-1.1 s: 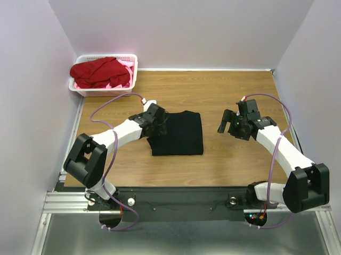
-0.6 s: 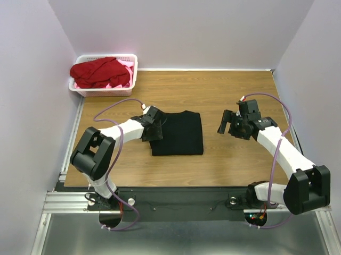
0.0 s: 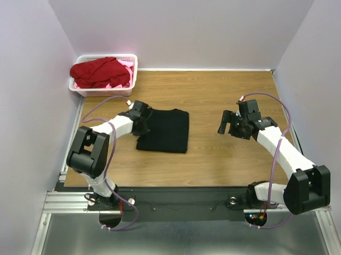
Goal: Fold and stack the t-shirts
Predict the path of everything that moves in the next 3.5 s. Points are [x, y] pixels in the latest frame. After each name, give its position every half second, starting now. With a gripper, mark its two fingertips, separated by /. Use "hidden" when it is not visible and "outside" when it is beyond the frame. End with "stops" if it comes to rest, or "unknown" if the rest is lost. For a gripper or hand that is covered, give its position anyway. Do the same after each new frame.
folded black t-shirt: [164, 131] [125, 126] [103, 124] [101, 123] [98, 123] stops
left gripper: [144, 133]/[139, 134] [116, 126]/[111, 126] [99, 121]/[95, 121] [98, 113]/[80, 112] [97, 106]/[64, 104] [98, 107]/[59, 107] [83, 134]/[64, 143] [72, 153]/[52, 167]
right gripper: [220, 133]/[231, 134] [218, 130]/[231, 131] [217, 131]/[230, 131] [223, 127]/[235, 129] [228, 124]/[239, 126] [242, 126]/[254, 130] [266, 143]/[278, 149] [272, 150]/[285, 157]

